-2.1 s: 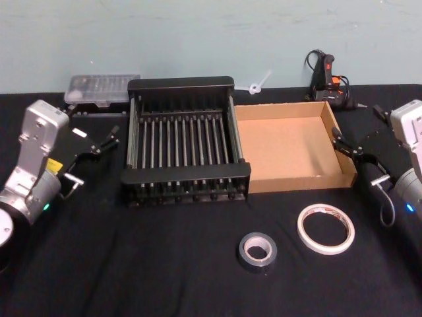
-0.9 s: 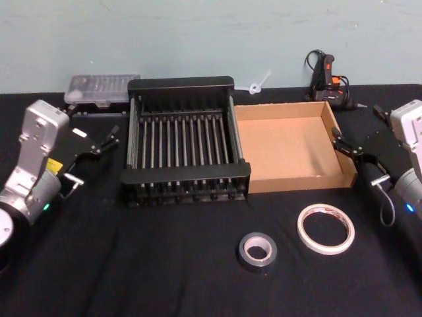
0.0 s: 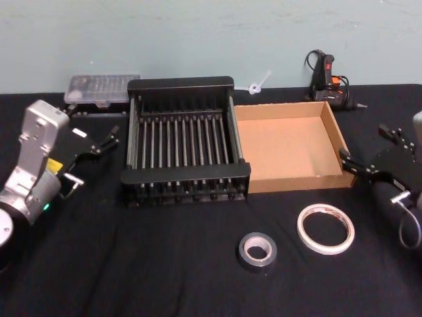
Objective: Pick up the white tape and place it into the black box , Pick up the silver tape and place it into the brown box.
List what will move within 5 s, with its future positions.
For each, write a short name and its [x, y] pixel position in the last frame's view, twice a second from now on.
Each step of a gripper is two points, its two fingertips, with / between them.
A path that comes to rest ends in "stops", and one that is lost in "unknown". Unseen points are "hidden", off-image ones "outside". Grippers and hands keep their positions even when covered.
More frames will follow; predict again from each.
robot's right gripper: [341, 149]/[378, 129] [344, 181]/[379, 160] [337, 205]/[370, 184] [333, 216]/[364, 196] [331, 220]/[362, 201] [330, 222]/[361, 203] [329, 223]/[360, 204] [329, 223]/[360, 204] [332, 221]/[357, 206] [340, 216]/[350, 210] [344, 215]/[348, 213]

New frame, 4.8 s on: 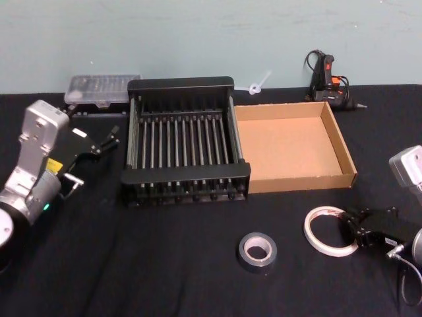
white tape roll: [332, 231] [332, 231] [333, 222] [334, 204] [327, 180] [313, 150] [281, 134] [245, 122] [223, 125] [209, 126] [209, 126]
robot's right gripper: [344, 215]/[348, 213] [344, 215]/[348, 213] [345, 206]/[349, 204] [348, 190]/[352, 187] [347, 164]/[351, 161] [330, 134]/[334, 131] [298, 116]/[301, 113] [259, 103]/[262, 100] [233, 104]/[236, 101] [219, 107]/[222, 105] [220, 107]/[223, 104]

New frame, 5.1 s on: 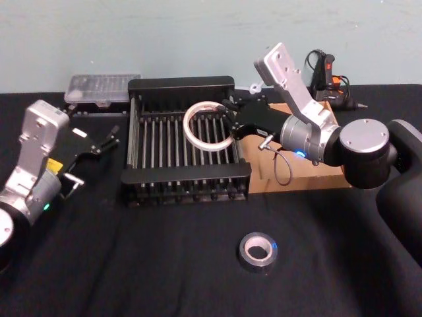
white tape roll: [209, 126] [207, 155] stops
robot's right gripper: [220, 107]/[223, 104] [213, 112]/[227, 99] [207, 118]/[233, 94] [208, 117]/[235, 93] [235, 115]/[264, 91] [266, 160]/[295, 135] [267, 204]/[293, 177] [262, 234]/[284, 204] [259, 243]/[280, 212] [256, 247]/[277, 217] [254, 249]/[275, 219]

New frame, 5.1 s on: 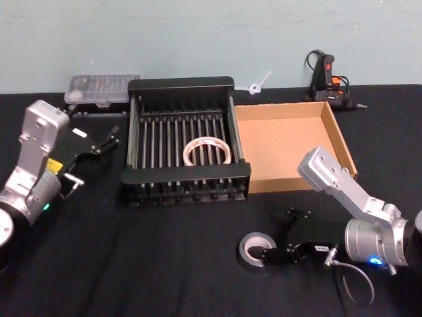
silver tape roll: [257, 252] [257, 252] [257, 252] [263, 250] [263, 249] [264, 248] [276, 209] [301, 154] [307, 129] [301, 129] [300, 132]
robot's right gripper: [254, 249]/[275, 219] [254, 249]/[275, 219] [256, 245]/[272, 222] [262, 238]/[269, 228] [264, 236]/[268, 231] [264, 234]/[268, 229] [277, 198]/[281, 193] [305, 142]/[310, 139] [313, 118]/[318, 115] [306, 119]/[311, 116] [306, 119]/[311, 116]

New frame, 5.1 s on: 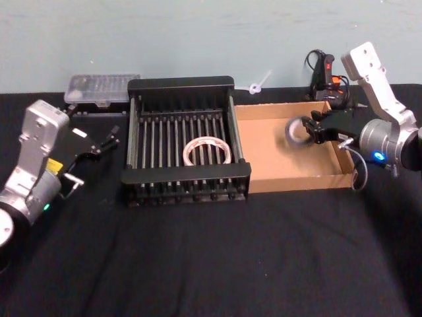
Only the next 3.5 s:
silver tape roll: [300, 132] [315, 143] [317, 145] stops
robot's right gripper: [305, 119]/[312, 115] [297, 123]/[318, 112] [293, 125]/[323, 110] [294, 123]/[325, 108] [326, 105]/[364, 93] [342, 125]/[383, 114] stops

